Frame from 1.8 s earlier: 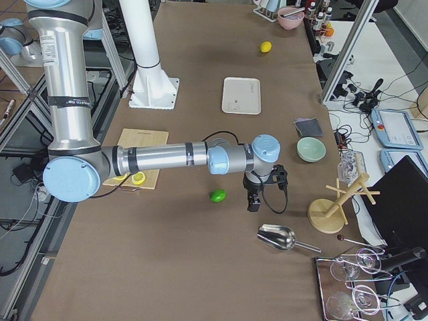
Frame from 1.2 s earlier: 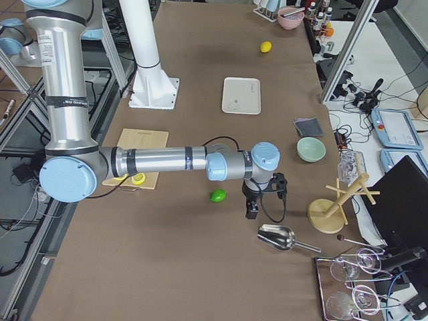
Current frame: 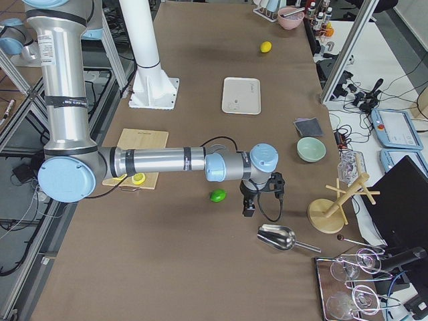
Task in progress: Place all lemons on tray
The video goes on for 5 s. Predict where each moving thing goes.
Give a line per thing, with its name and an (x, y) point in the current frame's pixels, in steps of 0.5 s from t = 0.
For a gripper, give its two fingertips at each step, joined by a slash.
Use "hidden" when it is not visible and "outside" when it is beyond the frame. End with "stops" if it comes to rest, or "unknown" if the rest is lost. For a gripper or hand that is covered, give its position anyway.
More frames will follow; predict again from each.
yellow lemon: (266, 47) (266, 47) (266, 47) (266, 47) (266, 47) (266, 47) (266, 47) (266, 47) (266, 47) (266, 48) (261, 55)
robot's left gripper: outside/(246, 2) (257, 9)/(257, 13) (262, 26)/(263, 31) (263, 33)/(267, 39) (260, 36)/(265, 42) (259, 38)/(266, 44) (261, 40)/(268, 45) (260, 43)/(266, 48) (260, 46)/(266, 51) (261, 48)/(265, 53) (262, 50)/(267, 53)
robot's right gripper: (244, 192)/(245, 213) (245, 185)/(247, 205) (249, 179)/(252, 198) stops

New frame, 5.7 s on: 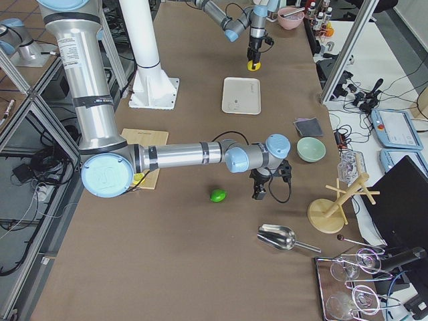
yellow lemon: (254, 66) (248, 75) (247, 89) (247, 101) (242, 104) stops
green lemon: (218, 195) (218, 195) (218, 195) (218, 195) (218, 195) (218, 195) (218, 195) (218, 195) (220, 191) (224, 182) (228, 172)
robot's left gripper: (249, 66)/(252, 69) (242, 77)/(245, 80) (240, 79)/(244, 83) (252, 67)/(258, 71) (260, 49)/(264, 53) (259, 43)/(260, 47) stops
robot's right gripper: (251, 178)/(254, 197) (251, 177)/(254, 196) (251, 177)/(254, 195) (251, 177)/(253, 195) (251, 172)/(253, 191) (233, 173)/(238, 191) (214, 183)/(221, 200) (208, 186)/(215, 202) (210, 186)/(217, 200) (216, 185)/(220, 194) (225, 166)/(229, 175)

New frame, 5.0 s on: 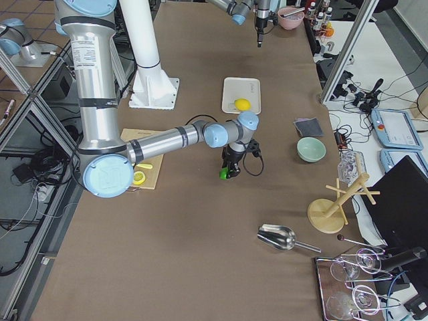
green lemon: (227, 173) (236, 142) (240, 120) (241, 104) (243, 90) stops
robot's left gripper: (257, 43)/(258, 48) (257, 43)/(258, 48) (257, 43)/(258, 48) (257, 43)/(258, 48) (257, 43)/(257, 48) (257, 43)/(257, 48) (257, 41)/(258, 46) (261, 30)/(262, 35) (264, 15)/(263, 21) (261, 2)/(261, 7) outside
robot's right gripper: (225, 167)/(228, 176) (236, 132)/(238, 140) (242, 99)/(242, 106) (244, 79)/(242, 86) (243, 75)/(240, 85) (247, 74)/(244, 85) (257, 87)/(254, 100) (260, 126)/(260, 140) (260, 162)/(262, 180) (242, 200)/(243, 223) (239, 208)/(238, 233)

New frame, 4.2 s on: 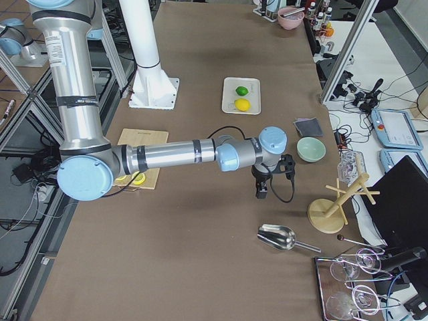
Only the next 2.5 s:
robot's left gripper: (263, 11)/(262, 17) outside/(258, 3) outside stops
robot's right gripper: (256, 175)/(258, 195) (239, 205)/(240, 229) (239, 208)/(238, 233) stops

